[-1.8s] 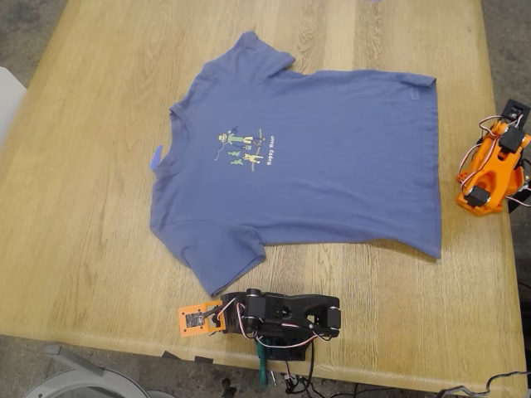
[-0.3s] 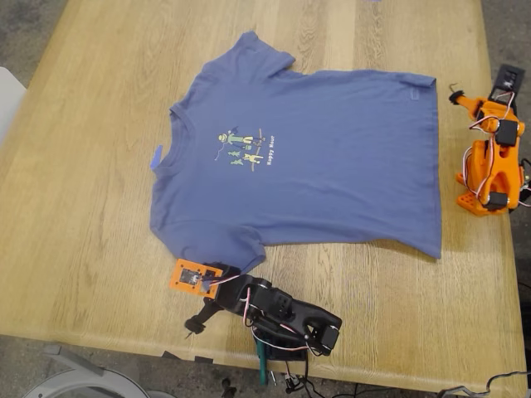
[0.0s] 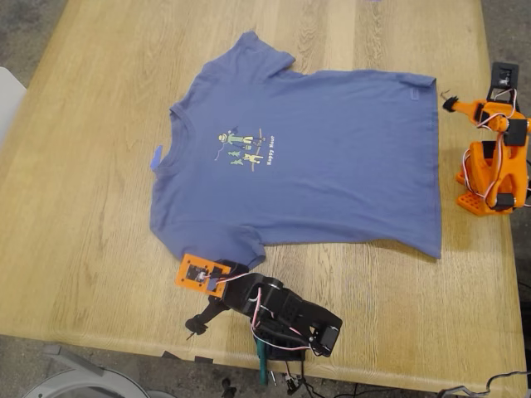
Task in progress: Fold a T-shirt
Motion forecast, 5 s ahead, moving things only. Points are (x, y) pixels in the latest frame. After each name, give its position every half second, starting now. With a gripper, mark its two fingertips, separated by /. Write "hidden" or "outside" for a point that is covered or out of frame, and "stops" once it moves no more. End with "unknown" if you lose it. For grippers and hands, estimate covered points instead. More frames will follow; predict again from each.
left gripper: (189, 330)/(213, 279) (194, 318)/(224, 271) (181, 273)/(217, 231) (177, 247)/(210, 207) (173, 222)/(204, 184) (164, 211)/(193, 174) (152, 210)/(180, 175) (146, 208)/(174, 176) (145, 204)/(176, 179) (142, 205)/(173, 182) (145, 202)/(174, 184)
right gripper: (445, 104)/(481, 106) (442, 117)/(477, 108) (441, 99)/(472, 85) (413, 110)/(439, 91) (384, 121)/(405, 96) (363, 139)/(378, 112) (347, 161)/(356, 135) (333, 177)/(338, 151) (325, 186)/(329, 160) (325, 193)/(329, 167) (324, 196)/(329, 172)

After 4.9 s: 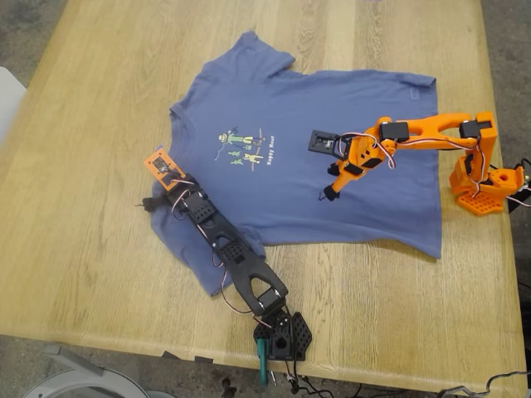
blue T-shirt: (294, 159) (294, 159) (294, 159) (294, 159) (293, 159) (293, 159) (294, 158) (297, 157) (304, 148) (313, 140) (325, 140)
left gripper: (144, 205)/(174, 184) (153, 193)/(171, 183) (160, 189)/(172, 182) (166, 186)/(174, 181) (175, 183)/(182, 179) (184, 180)/(190, 176) (196, 170)/(202, 166) (211, 155)/(217, 152) (242, 144)/(250, 142) (277, 137)/(284, 137) (316, 139)/(323, 140)
right gripper: (325, 196)/(329, 172) (321, 197)/(327, 173) (316, 200)/(322, 176) (310, 203)/(317, 180) (303, 204)/(308, 183) (300, 202)/(302, 188) (299, 199)/(299, 191) (298, 197)/(298, 192) (305, 167)/(304, 162) (311, 148)/(310, 143) (324, 137)/(323, 132)

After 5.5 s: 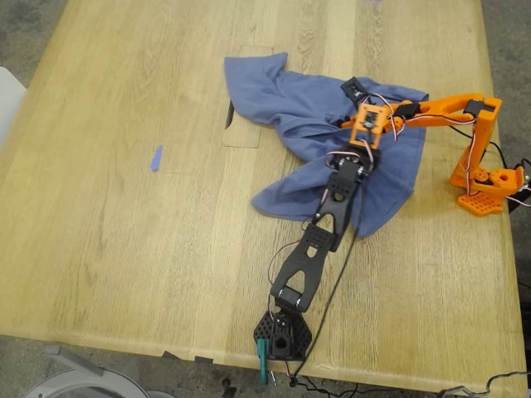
blue T-shirt: (337, 143) (343, 139) (342, 139) (340, 139) (340, 139) (340, 139) (340, 139) (336, 138) (331, 136) (315, 129) (314, 128)
left gripper: (356, 143)/(363, 146) (390, 158)/(397, 163) (389, 168)/(395, 173) (388, 179)/(394, 184) (388, 181)/(394, 187) (384, 179)/(389, 185) (375, 175)/(380, 181) (365, 168)/(371, 174) (356, 161)/(363, 166) (343, 131)/(350, 135) (333, 123)/(341, 127)
right gripper: (339, 126)/(339, 121) (345, 123)/(345, 118) (345, 123)/(345, 118) (344, 124)/(344, 119) (344, 124)/(344, 119) (344, 124)/(344, 119) (345, 124)/(345, 119) (346, 122)/(346, 116) (347, 119)/(348, 113) (348, 106)/(350, 100) (348, 95)/(351, 88)

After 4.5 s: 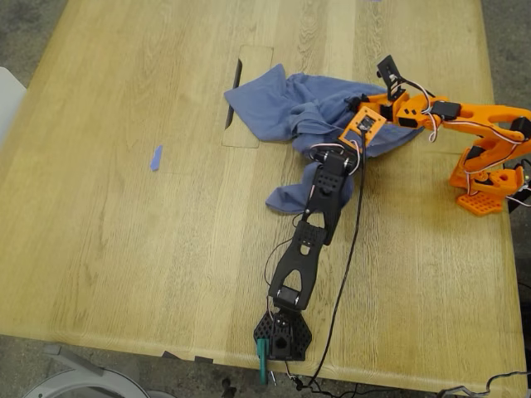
blue T-shirt: (315, 129) (314, 128) (312, 127) (311, 126) (312, 124) (317, 119) (321, 111) (330, 107) (336, 106) (351, 113) (374, 124)
left gripper: (343, 131)/(350, 135) (333, 123)/(341, 127) (324, 116)/(332, 119) (314, 107)/(323, 110) (300, 95)/(310, 98) (288, 87)/(303, 89) (280, 83)/(303, 87) (281, 78)/(304, 85) (282, 77)/(306, 86) (294, 83)/(319, 94) (332, 92)/(356, 105)
right gripper: (348, 106)/(350, 100) (348, 95)/(351, 88) (348, 84)/(351, 77) (347, 71)/(351, 63) (343, 52)/(348, 43) (344, 38)/(350, 29) (353, 28)/(361, 18) (372, 18)/(381, 9) (390, 13)/(400, 5) (411, 18)/(422, 11) (426, 40)/(436, 30)

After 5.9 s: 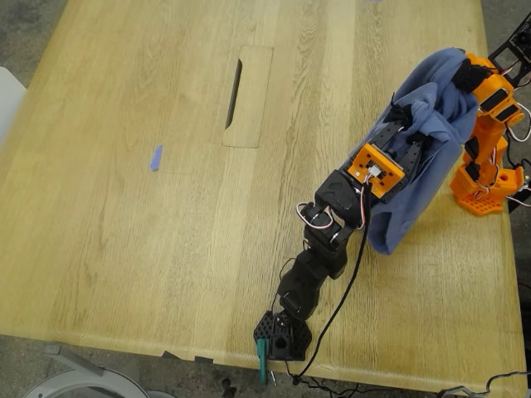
blue T-shirt: (415, 145) (398, 156) (380, 171) (368, 189) (348, 187) (327, 201) (320, 200) (314, 198) (307, 197) (300, 188) (293, 179)
left gripper: (402, 108)/(423, 126) (393, 122)/(413, 139) (383, 130)/(401, 144) (373, 140)/(387, 150) (346, 131)/(361, 138) (308, 149)/(322, 154) (288, 158)/(302, 161) (269, 166)/(282, 169) (250, 175)/(261, 176) (231, 167)/(242, 167) (212, 159)/(223, 158)
right gripper: (455, 79)/(460, 66) (426, 95)/(431, 80) (389, 107)/(392, 93) (363, 122)/(366, 109) (350, 119)/(352, 108) (314, 116)/(316, 106) (299, 115)/(301, 106) (283, 114)/(285, 106) (268, 114)/(270, 105) (269, 108)/(271, 100) (269, 103)/(272, 95)

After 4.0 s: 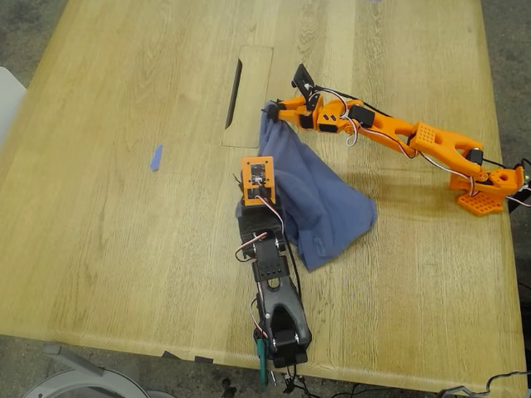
blue T-shirt: (307, 197) (300, 188) (293, 179) (290, 176) (289, 176) (290, 179) (295, 186) (300, 193) (303, 198) (307, 203) (314, 210)
left gripper: (250, 175)/(261, 176) (231, 167)/(242, 167) (212, 159)/(223, 158) (204, 156)/(216, 154) (204, 156)/(216, 154) (208, 160)/(220, 157) (226, 171)/(238, 169) (255, 186)/(266, 187) (283, 201)/(293, 203) (308, 218)/(316, 221) (329, 235)/(337, 240)
right gripper: (268, 114)/(270, 105) (269, 108)/(271, 100) (269, 103)/(272, 95) (272, 100)/(274, 93) (276, 100)/(278, 92) (286, 102)/(287, 95) (306, 113)/(306, 105) (325, 131)/(323, 124) (342, 148)/(339, 143) (358, 166)/(356, 160) (374, 183)/(371, 178)

